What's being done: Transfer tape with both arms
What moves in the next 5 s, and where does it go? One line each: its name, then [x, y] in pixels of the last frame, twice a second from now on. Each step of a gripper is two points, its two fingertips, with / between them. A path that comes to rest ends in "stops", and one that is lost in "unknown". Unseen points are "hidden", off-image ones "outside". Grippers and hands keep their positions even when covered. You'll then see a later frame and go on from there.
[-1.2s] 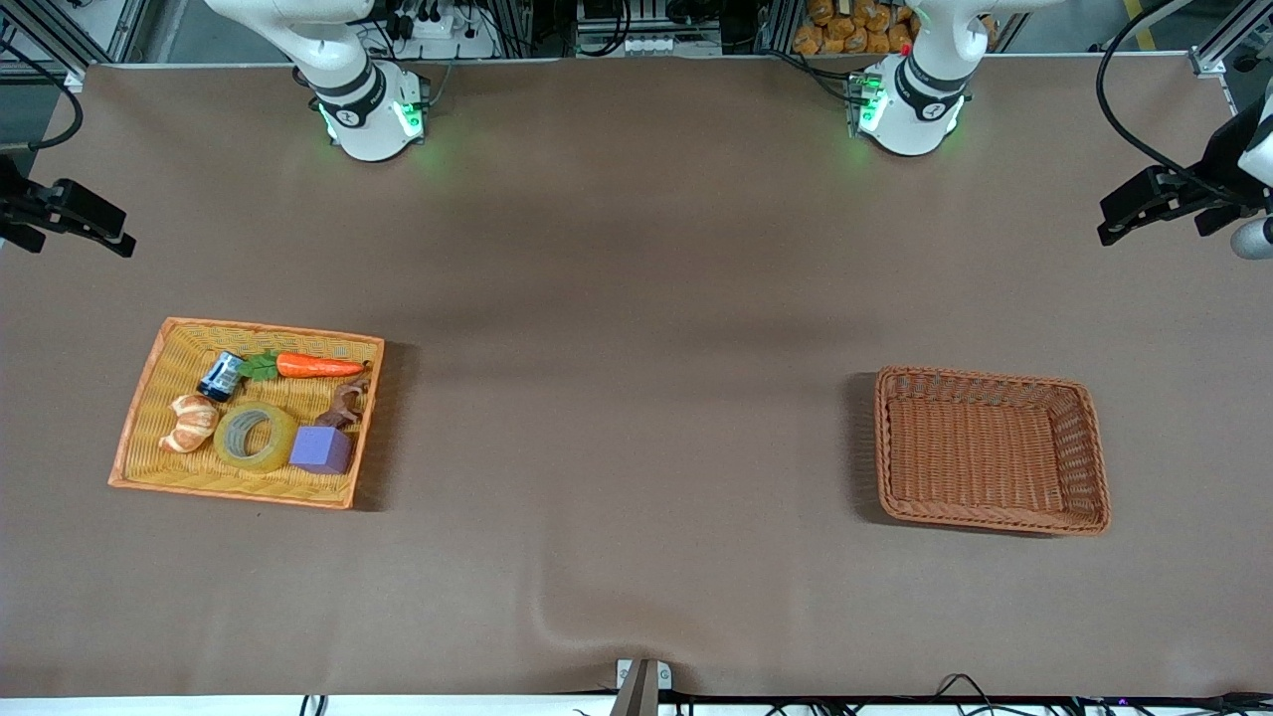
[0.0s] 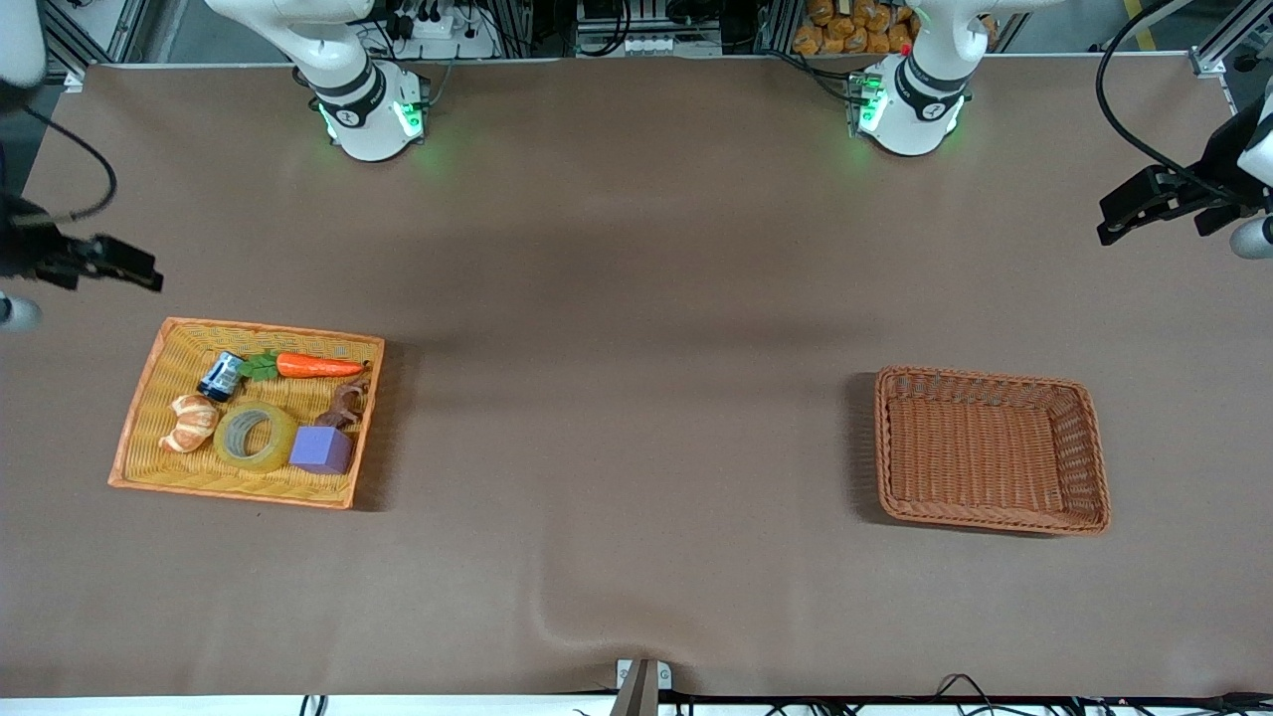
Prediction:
yellow tape roll: [255, 438] [255, 438] [255, 438] [260, 436] [274, 434] [287, 431] [434, 412] [612, 388] [666, 385] stops
robot's left gripper: [1106, 238]/[1194, 228] [1106, 239]/[1195, 229] [1096, 239]/[1185, 230] [1094, 239]/[1182, 231] [1080, 246]/[1168, 239] [1077, 248]/[1164, 241] [1072, 248]/[1159, 242] [1075, 249]/[1162, 243] [972, 315]/[1048, 308] [758, 357]/[825, 350] [665, 367]/[719, 356]
robot's right gripper: [81, 286]/[159, 288] [137, 418]/[199, 414] [188, 435]/[241, 429] [208, 428]/[254, 423] [226, 433]/[238, 432] [193, 439]/[207, 437] [388, 412]/[402, 412] [592, 364]/[603, 369] [624, 359]/[649, 375] [460, 398]/[515, 417] [261, 429]/[326, 431]

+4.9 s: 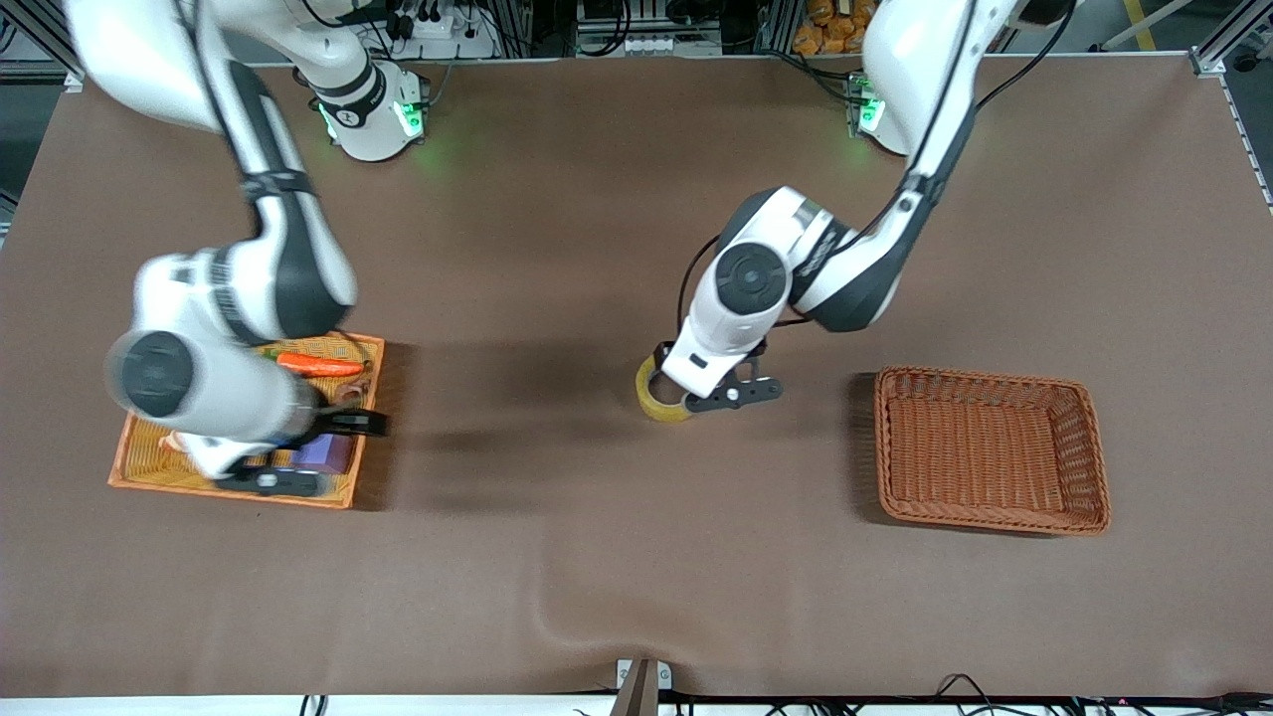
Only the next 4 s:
yellow tape roll: [670, 386] [669, 385] [669, 384] [695, 396] [865, 440] [960, 448] stops
robot's left gripper: [675, 366]/[731, 356] [659, 371]/[707, 361] [677, 373]/[701, 368] [690, 383]/[703, 379] [884, 431]/[898, 426] [988, 443]/[1005, 440] [1031, 450]/[1098, 444] [1107, 353]/[1194, 347] [1108, 284]/[1199, 280]
robot's right gripper: [313, 425]/[376, 430] [147, 394]/[216, 390] [87, 306]/[164, 299] [19, 263]/[104, 259] [26, 253]/[109, 254] [28, 253]/[111, 253] [30, 253]/[113, 252] stops

